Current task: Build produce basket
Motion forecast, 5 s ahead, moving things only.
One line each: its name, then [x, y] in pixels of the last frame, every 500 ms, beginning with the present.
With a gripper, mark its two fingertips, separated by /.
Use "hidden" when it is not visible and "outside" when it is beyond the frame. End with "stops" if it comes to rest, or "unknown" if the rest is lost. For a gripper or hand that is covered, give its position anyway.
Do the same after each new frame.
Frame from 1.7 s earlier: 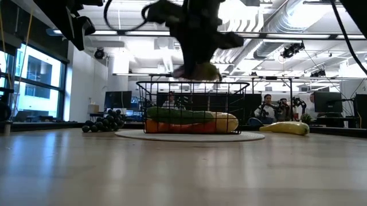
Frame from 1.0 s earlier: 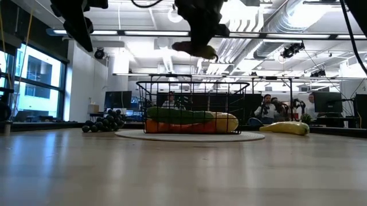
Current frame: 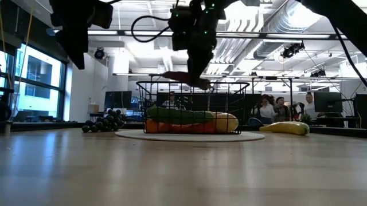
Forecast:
reddish sweet potato: [187, 80] [186, 93] hidden hidden hidden hidden hidden hidden hidden hidden hidden
green gourd: hidden hidden hidden hidden hidden hidden hidden [1, 97] [66, 73] [132, 53] [153, 56]
robot's left gripper: [83, 69]/[86, 53] [67, 64]/[68, 42] [38, 52]/[12, 16] [3, 50]/outside outside outside outside outside [66, 81]/[58, 76] [132, 59]/[136, 54] [159, 51]/[164, 48]
robot's right gripper: [193, 82]/[193, 84] [194, 97]/[193, 99] [196, 93]/[195, 97] [185, 59]/[190, 64] [192, 50]/[199, 56] [194, 45]/[201, 51] [198, 46]/[204, 51] [203, 37]/[209, 41] [220, 25]/[226, 27] [235, 33]/[240, 33] [235, 35]/[242, 35]

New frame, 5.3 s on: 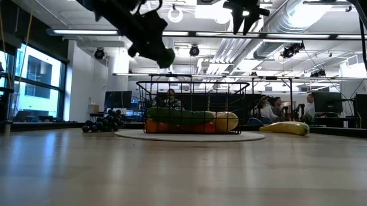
green gourd: [165, 58] [168, 82] [169, 107] [169, 110] stops
robot's left gripper: [165, 61]/[169, 58] [167, 84]/[171, 83] [167, 92]/[173, 90] [166, 88]/[173, 86] [172, 69]/[179, 65] [171, 61]/[179, 57] [168, 63]/[176, 58] stops
robot's right gripper: [235, 35]/[243, 36] [242, 42]/[252, 41] [239, 56]/[248, 55] [243, 62]/[252, 61] [265, 82]/[273, 80] [273, 99]/[280, 98] [268, 107]/[276, 107] [268, 112]/[276, 112] [269, 113]/[278, 113] [273, 103]/[285, 102] [290, 122]/[303, 119]

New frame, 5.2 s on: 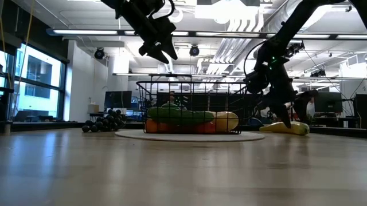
long yellow squash: [286, 128] [290, 128] [273, 98] [243, 65] [225, 64] [219, 74] [217, 85] [217, 90] [217, 92] [215, 98] [214, 105]
robot's left gripper: [168, 62]/[176, 59] [168, 63]/[175, 59] [161, 67]/[168, 65] [157, 69]/[164, 67] [157, 69]/[164, 67] [157, 69]/[164, 67] [156, 70]/[163, 68] [156, 70]/[163, 68] [156, 70]/[163, 68] [156, 70]/[163, 68] [146, 69]/[152, 67]
robot's right gripper: [291, 128]/[305, 125] [298, 132]/[305, 131] [282, 106]/[288, 107] [241, 71]/[246, 74] [224, 69]/[229, 73] [218, 72]/[223, 75] [216, 93]/[222, 95] [217, 97]/[226, 101] [217, 98]/[226, 102] [216, 98]/[230, 103] [203, 74]/[215, 80]

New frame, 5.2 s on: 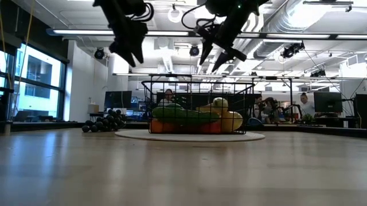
yellow lemon: hidden hidden hidden hidden hidden hidden hidden hidden hidden [88, 73] [150, 61]
robot's left gripper: [136, 67]/[143, 63] [108, 58]/[117, 52] [84, 34]/[89, 17] [47, 14]/outside [8, 16]/outside outside outside outside outside [103, 81]/[108, 77] [151, 61]/[158, 58]
robot's right gripper: [200, 66]/[211, 72] [206, 62]/[215, 67] [211, 64]/[219, 68] [212, 64]/[220, 68] [212, 61]/[220, 66] [218, 59]/[226, 65] [219, 58]/[226, 64] [220, 58]/[227, 64] [220, 60]/[227, 65] [215, 51]/[221, 56] [216, 50]/[223, 53]

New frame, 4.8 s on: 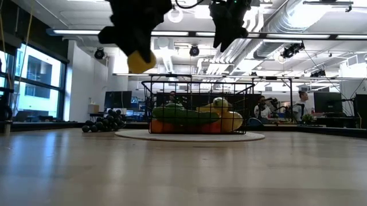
yellow lemon: [141, 61] [164, 61] [167, 75] [167, 92] [169, 107] hidden hidden hidden hidden hidden hidden
bunch of dark grapes: [106, 122] [106, 122] [106, 122] [106, 122] [106, 122] [106, 122] [106, 122] [106, 122] [106, 122] [112, 120] [123, 104]
robot's left gripper: [138, 67]/[145, 64] [166, 62]/[172, 59] [165, 76]/[170, 75] [166, 90]/[171, 89] [164, 88]/[172, 86] [145, 77]/[152, 75] [116, 93]/[125, 91] [101, 112]/[113, 111] [97, 127]/[109, 128] [103, 130]/[106, 130] [120, 110]/[121, 110]
robot's right gripper: [215, 48]/[221, 51] [216, 51]/[223, 53] [216, 51]/[225, 53] [215, 50]/[225, 53] [215, 50]/[225, 53] [215, 50]/[225, 53] [217, 52]/[227, 54] [221, 54]/[231, 56] stops

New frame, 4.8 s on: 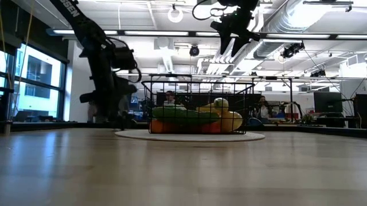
bunch of dark grapes: [116, 119] [132, 81] [159, 55] [178, 63] [185, 82] [184, 96] [188, 100] [197, 105] stops
robot's left gripper: [112, 122]/[113, 122] [133, 83]/[134, 82] [159, 50]/[159, 49] [180, 55]/[180, 54] [187, 75]/[187, 74] [181, 89]/[183, 88] [178, 88]/[184, 82] [172, 79]/[179, 71] [163, 47]/[168, 37] [147, 42]/[150, 31] [123, 31]/[122, 19]
robot's right gripper: [222, 55]/[231, 57] [222, 55]/[231, 57] [222, 55]/[231, 57] [222, 55]/[231, 57] [222, 55]/[231, 57] [222, 55]/[232, 57] [223, 56]/[232, 57] [223, 56]/[232, 57] [223, 56]/[232, 57] [216, 52]/[224, 55] [205, 42]/[213, 47]

